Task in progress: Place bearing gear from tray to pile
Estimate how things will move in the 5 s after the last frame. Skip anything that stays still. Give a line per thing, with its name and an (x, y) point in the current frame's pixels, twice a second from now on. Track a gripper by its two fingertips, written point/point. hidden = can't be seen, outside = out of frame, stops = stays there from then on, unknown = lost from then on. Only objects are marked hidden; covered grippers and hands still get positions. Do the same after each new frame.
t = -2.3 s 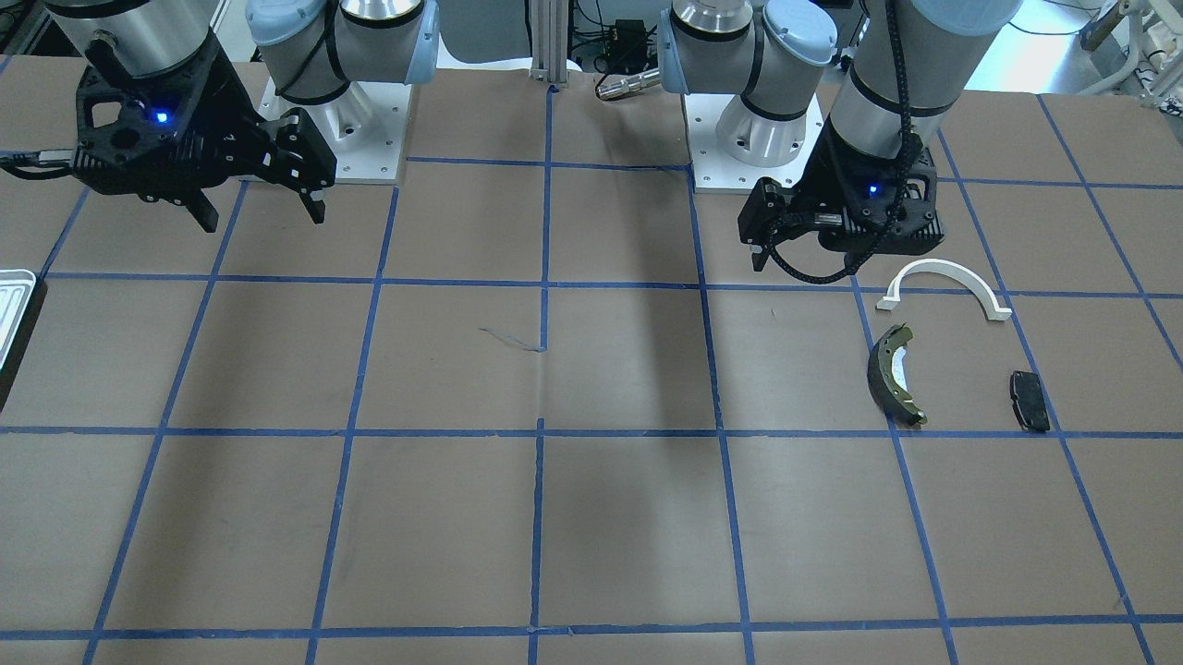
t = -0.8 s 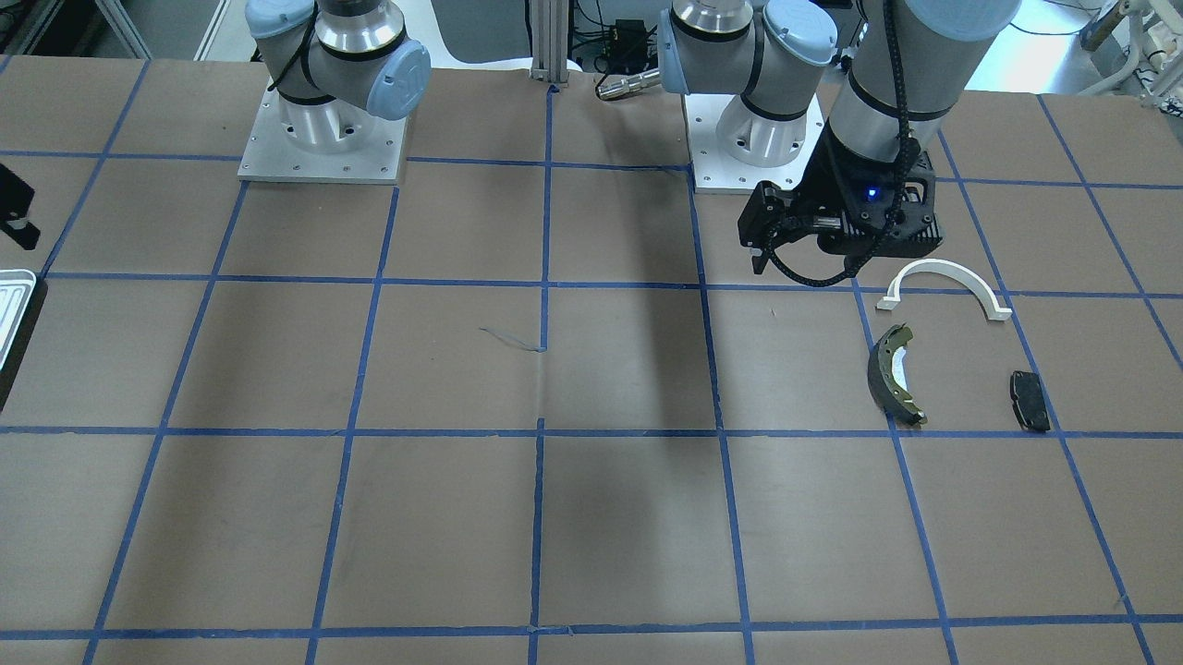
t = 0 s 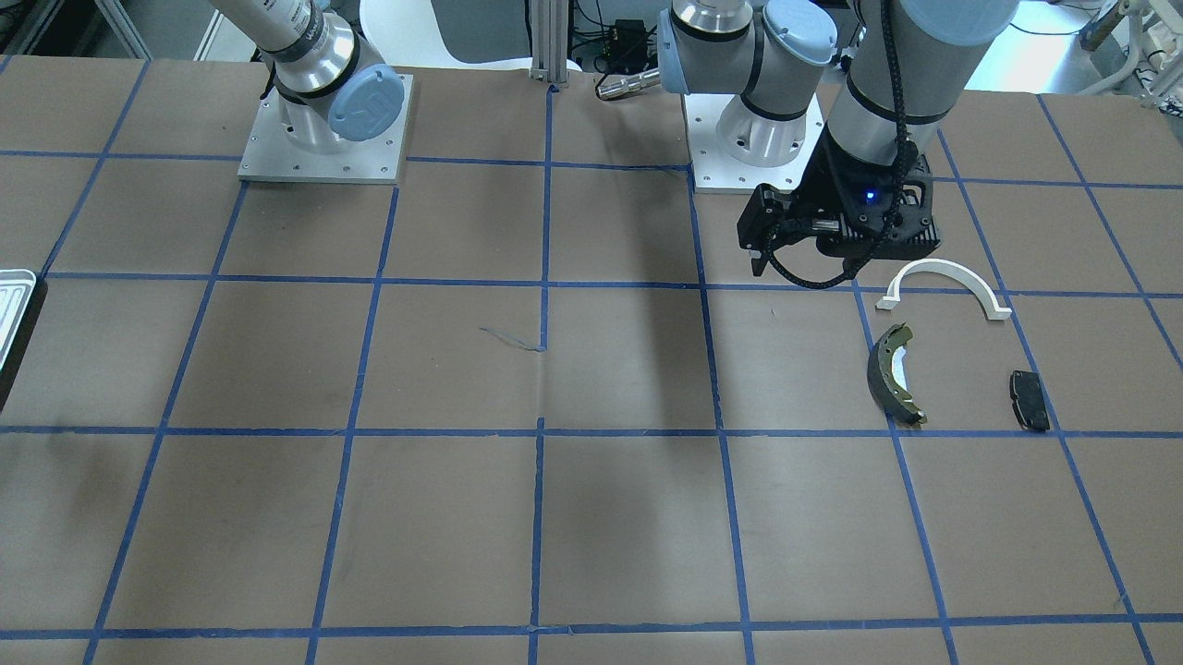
robot's left gripper: (841, 275)/(758, 271) (843, 276)/(759, 273) (844, 280)/(760, 276) (844, 282)/(761, 279) (845, 281)/(761, 278) (845, 281)/(761, 278) (845, 282)/(762, 279) (844, 283)/(761, 280) (871, 284)/(788, 285) (875, 289)/(794, 290) (856, 302)/(777, 303)
robot's right gripper: outside outside outside outside outside outside (59, 388)/(38, 389) (316, 413)/(297, 413) (504, 374)/(486, 375) (574, 357)/(557, 358) (571, 370)/(521, 375)

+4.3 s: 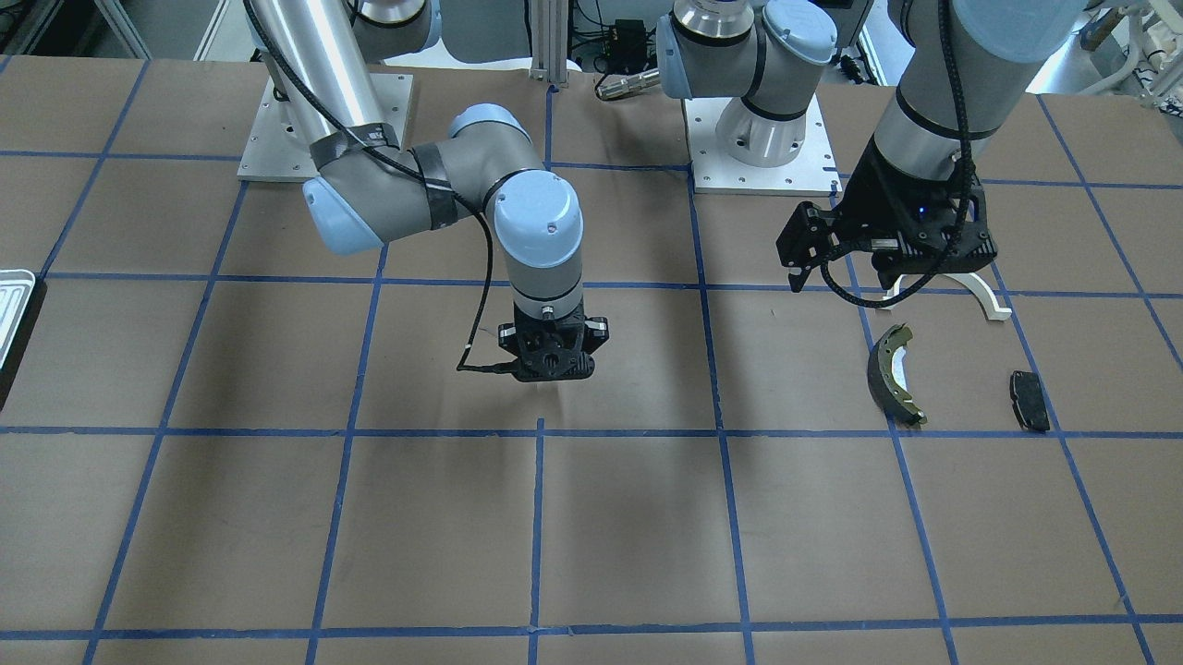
robot's left gripper: (877, 286)/(795, 287) (866, 299)/(786, 301) (799, 312)/(720, 309) (680, 339)/(609, 330) (618, 353)/(554, 344) (605, 371)/(546, 362) (595, 375)/(554, 369) (590, 376)/(559, 371) (600, 385)/(583, 383) (729, 411)/(711, 412) (897, 413)/(880, 415)
robot's right gripper: (562, 361)/(545, 362) (585, 360)/(551, 363) (467, 392)/(393, 399) (256, 389)/(172, 390) (69, 335)/outside outside outside outside outside outside outside

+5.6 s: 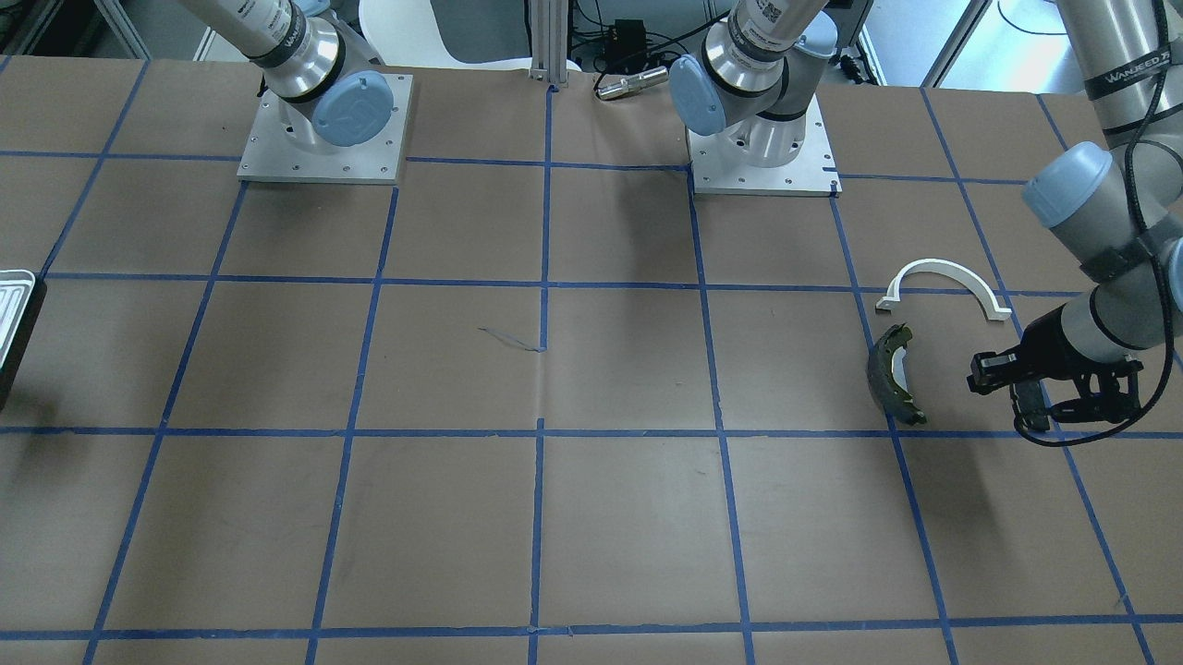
robot's left gripper: (983, 384)/(968, 385) (958, 377)/(943, 378) (943, 377)/(929, 378) (949, 379)/(925, 380) (997, 388)/(935, 389) (969, 401)/(900, 402) (835, 399)/(762, 391) (694, 369)/(625, 364) (625, 365)/(562, 364) (611, 370)/(556, 369) (602, 377)/(561, 376)
robot's right gripper: outside outside (262, 441)/(242, 441) (503, 386)/(485, 385) (582, 353)/(566, 353) (593, 358)/(549, 358) (470, 365)/(388, 366) (334, 273)/(236, 274) (322, 255)/(225, 258) (317, 241)/(220, 242) (311, 241)/(214, 242)

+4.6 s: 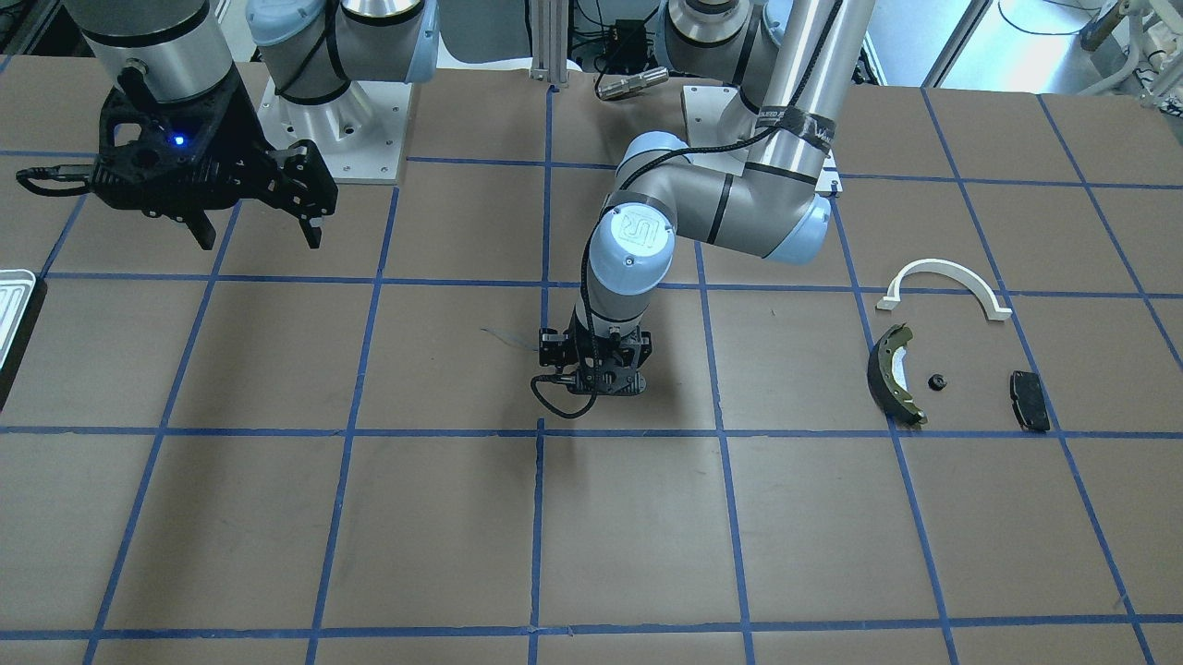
robot's left gripper: (608, 372)/(558, 371) (599, 378)/(563, 377) (590, 382)/(575, 381) (681, 410)/(663, 409) (907, 413)/(890, 411) (999, 378)/(984, 376) (974, 372)/(960, 370) (963, 369)/(949, 368) (958, 373)/(945, 371) stops

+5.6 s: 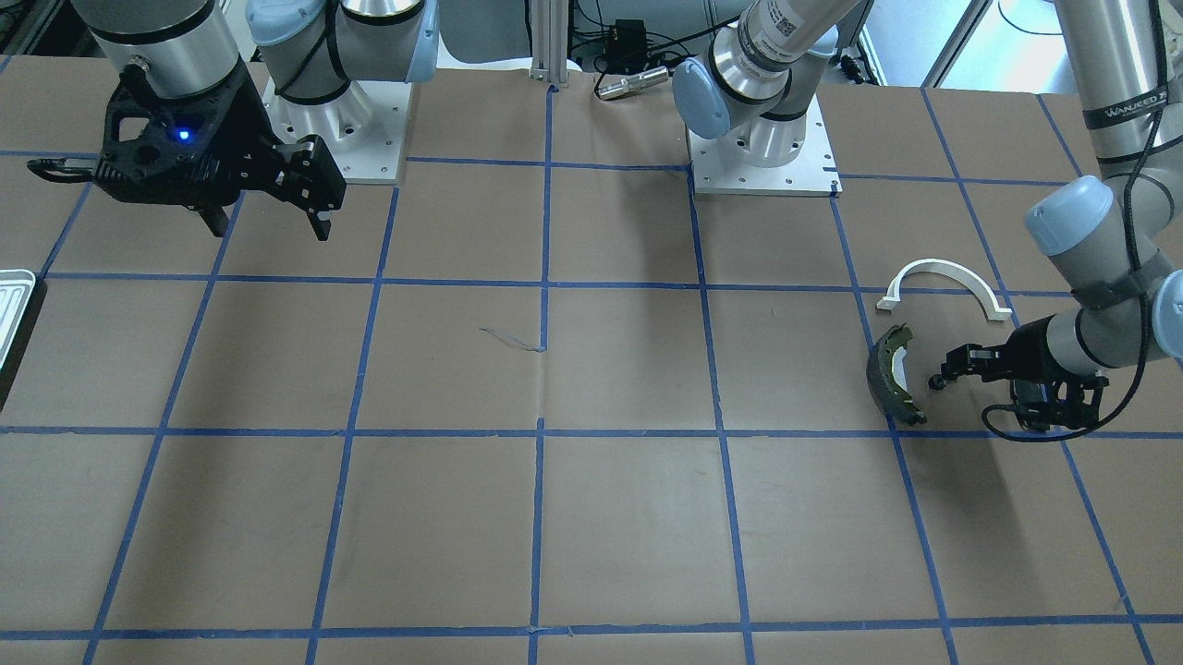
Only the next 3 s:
robot's left gripper: (978, 376)/(942, 372) (1020, 357)/(957, 353) (982, 315)/(903, 314) (865, 269)/(782, 272) (826, 243)/(744, 244) stops

